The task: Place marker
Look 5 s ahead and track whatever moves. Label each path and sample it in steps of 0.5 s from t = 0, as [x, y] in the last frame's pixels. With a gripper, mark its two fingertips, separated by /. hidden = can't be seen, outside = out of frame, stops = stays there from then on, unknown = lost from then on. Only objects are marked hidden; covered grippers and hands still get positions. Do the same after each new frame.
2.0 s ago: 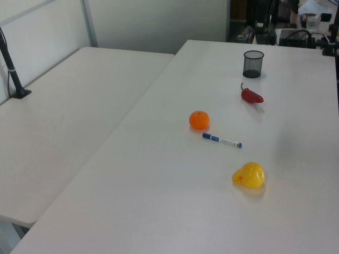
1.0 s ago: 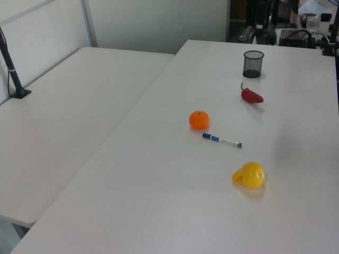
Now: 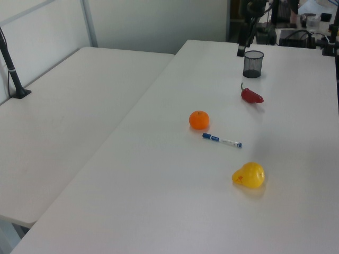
blue and white marker: [222, 140] [222, 140] [222, 140] [222, 140] [222, 140] [222, 140] [222, 139] [221, 128] [224, 99] [243, 70] [259, 41]
black robot gripper: [240, 56]/[247, 46] [218, 96]/[227, 82] [207, 118]/[217, 104] [206, 131]/[217, 117] [208, 141]/[217, 126] [211, 141]/[216, 132] [212, 139]/[214, 135] [210, 128]/[212, 124] [214, 99]/[216, 94] [231, 70]/[234, 66] [247, 42]/[250, 37]

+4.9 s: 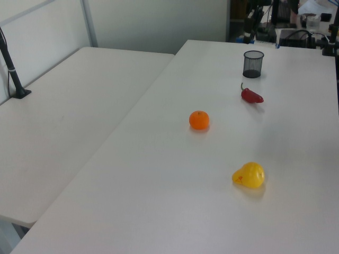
blue and white marker: [258, 43] [263, 29] [257, 18] [252, 22] [251, 32] [251, 40] [251, 47] [251, 49] [254, 59] stops
black robot gripper: [246, 43]/[249, 39] [253, 28]/[255, 24] [248, 16]/[250, 12] [244, 17]/[247, 14] [244, 26]/[246, 23] [244, 34]/[247, 31] [246, 42]/[248, 39] [245, 44]/[247, 41] [242, 46]/[247, 37] [240, 39]/[245, 43] [249, 22]/[253, 27]

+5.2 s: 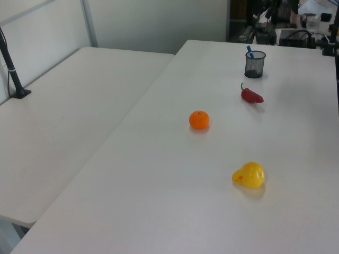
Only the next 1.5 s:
black robot gripper: [253, 15]/[256, 21] [254, 9]/[258, 12] [249, 22]/[257, 21] [252, 35]/[258, 27]

